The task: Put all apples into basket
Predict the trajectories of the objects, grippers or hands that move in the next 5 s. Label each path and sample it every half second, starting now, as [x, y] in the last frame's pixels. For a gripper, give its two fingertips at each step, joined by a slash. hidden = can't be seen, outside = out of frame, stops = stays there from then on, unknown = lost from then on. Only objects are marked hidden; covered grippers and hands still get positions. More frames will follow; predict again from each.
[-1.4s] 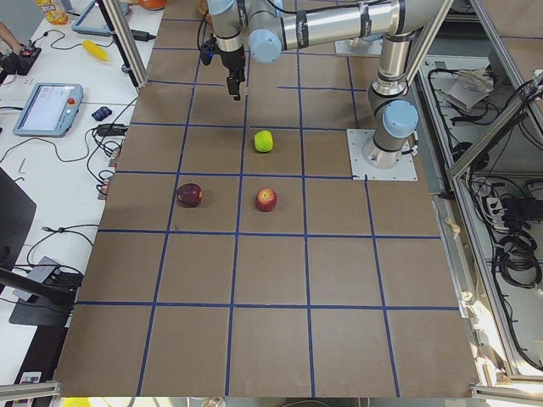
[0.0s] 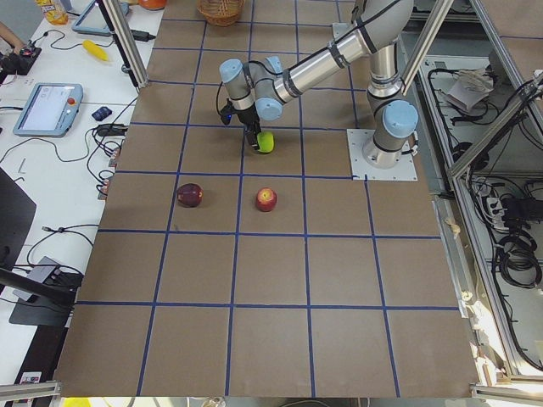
green apple: [264, 142] [259, 136] [254, 130] [246, 110] [240, 88] [239, 83] [240, 80] stops
robot's left gripper: [258, 150]/[260, 136] [264, 153]/[265, 139] [262, 147]/[261, 133] [243, 118]/[241, 105] [243, 93]/[241, 80] [245, 88]/[244, 74] [236, 87]/[235, 72] [238, 118]/[238, 105] [245, 159]/[249, 143] [254, 196]/[260, 177] [260, 208]/[267, 189]
robot's right gripper: outside outside outside outside outside outside outside [242, 17]/[245, 6] [237, 56]/[240, 44] [238, 76]/[241, 64] [240, 83]/[243, 71]

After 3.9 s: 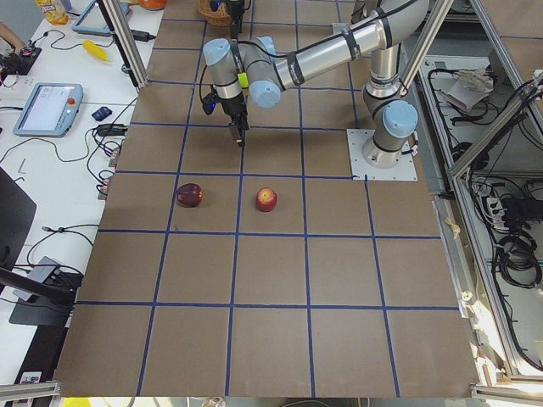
green apple: [242, 79] [242, 79] [242, 79] [242, 78] [241, 77] [240, 29] hidden hidden hidden hidden hidden
red-yellow apple: [266, 199] [266, 199] [266, 199] [265, 198] [263, 197] [243, 163] [238, 122] [240, 93] [243, 89] [246, 84] [246, 83]
robot's left gripper: [243, 146]/[246, 131] [252, 190]/[257, 171] [259, 206]/[266, 187] [261, 210]/[268, 191] [260, 208]/[266, 192] [239, 179]/[244, 164] [233, 129]/[233, 116] [241, 94]/[239, 84] [247, 89]/[245, 80] [248, 86]/[245, 74] [239, 91]/[237, 77]
robot's right gripper: [236, 47]/[240, 35] [238, 73]/[240, 61] [240, 81]/[243, 69] [241, 87]/[243, 75] [240, 87]/[242, 76] [237, 43]/[243, 33] outside outside outside stops

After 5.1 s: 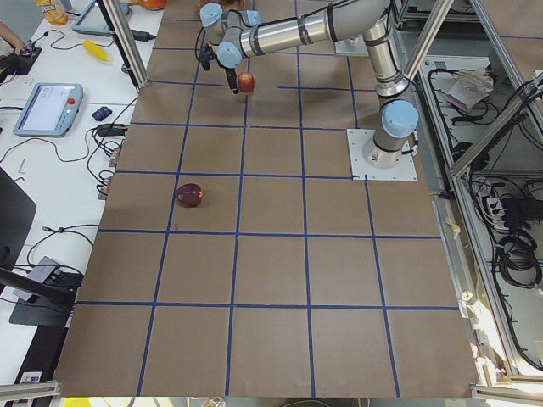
red-yellow apple: [246, 82] [246, 82] [246, 82] [246, 82] [246, 82] [245, 78] [243, 74] [242, 70] [240, 23] hidden hidden
dark red apple: [189, 195] [189, 195] [189, 195] [189, 195] [189, 195] [198, 177] [209, 156] [220, 135] [231, 99] [242, 85] [248, 81]
robot's left gripper: [236, 94]/[235, 80] [218, 119]/[220, 104] [189, 156]/[193, 140] [174, 191]/[183, 174] [181, 203]/[190, 186] [189, 205]/[196, 190] [199, 185]/[204, 169] [220, 150]/[221, 136] [234, 108]/[231, 97] [248, 90]/[244, 80] [251, 89]/[246, 76]
robot's right gripper: outside outside [231, 7]/outside [231, 48]/[237, 38] [236, 75]/[243, 64] [240, 85]/[246, 73] [245, 91]/[250, 79] [243, 87]/[248, 77] [239, 37]/[243, 28] outside outside

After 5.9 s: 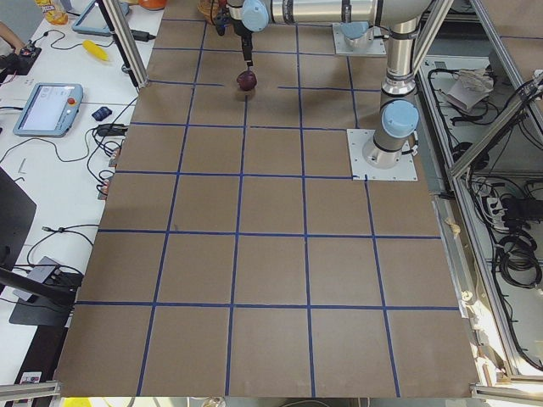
dark red apple: [247, 81] [247, 81] [247, 81] [247, 81] [247, 81] [247, 80] [237, 73] hidden hidden hidden hidden
robot's left gripper: [250, 66]/[250, 51] [250, 68]/[253, 51] [251, 74]/[253, 58] stops
robot's right gripper: [230, 2]/outside outside [236, 26]/[236, 16] [239, 62]/[237, 53] [246, 82]/[244, 72] [249, 88]/[248, 79] [238, 81]/[238, 73] [234, 28]/[236, 20] [233, 1]/outside [228, 5]/outside [226, 11]/outside

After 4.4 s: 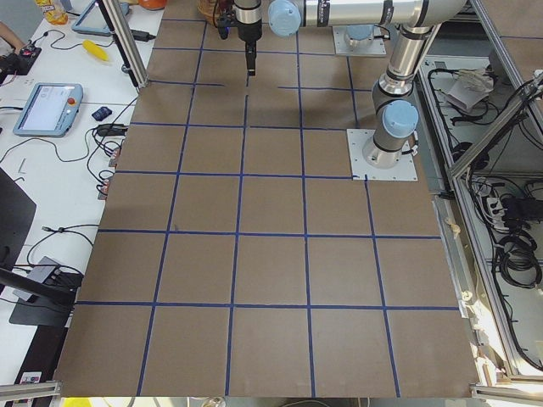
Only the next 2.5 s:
robot's right gripper: [229, 4]/outside [226, 11]/[228, 0] [228, 2]/outside outside outside outside

